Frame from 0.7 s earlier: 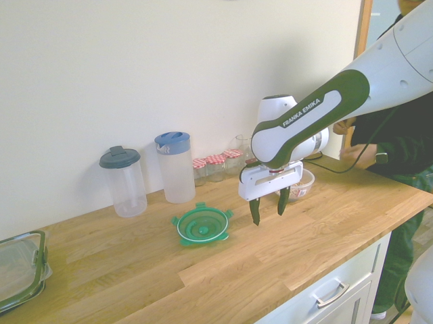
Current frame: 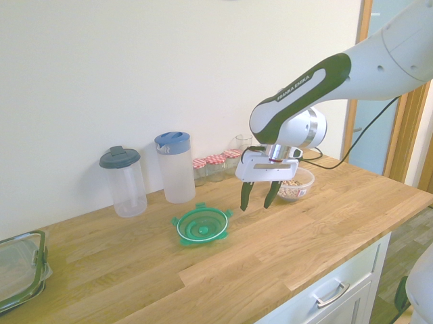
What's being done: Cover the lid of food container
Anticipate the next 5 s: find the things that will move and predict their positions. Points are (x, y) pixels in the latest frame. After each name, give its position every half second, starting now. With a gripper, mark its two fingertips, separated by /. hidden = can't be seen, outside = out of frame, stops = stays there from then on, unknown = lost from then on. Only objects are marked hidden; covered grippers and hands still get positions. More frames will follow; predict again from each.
green round lid: (202, 225) (202, 225) (202, 225) (202, 225) (202, 225) (202, 225) (201, 225) (201, 225) (197, 228) (195, 227) (207, 212)
robot gripper: (243, 211)/(266, 208) (230, 210)/(251, 211) (218, 210)/(237, 214) (216, 212)/(235, 216) (209, 216)/(228, 220) (204, 216)/(224, 220) (200, 215)/(220, 220) (198, 216)/(216, 221) (201, 222)/(211, 224) (202, 223)/(208, 224) (214, 207)/(218, 207)

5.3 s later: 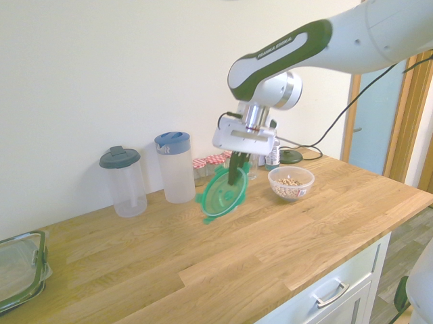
green round lid: (224, 192) (276, 160) (293, 135) (317, 132) (321, 131) (310, 144) (298, 153) (293, 160) (293, 161) (292, 162) (291, 163)
robot gripper: (231, 185)/(235, 184) (278, 148)/(282, 146) (290, 122)/(293, 120) (307, 124)/(308, 122) (314, 127)/(315, 124) (303, 140)/(304, 137) (291, 150)/(292, 147) (285, 157)/(286, 153) (286, 157)/(287, 154) (285, 159)/(285, 155) (283, 160)/(284, 157)

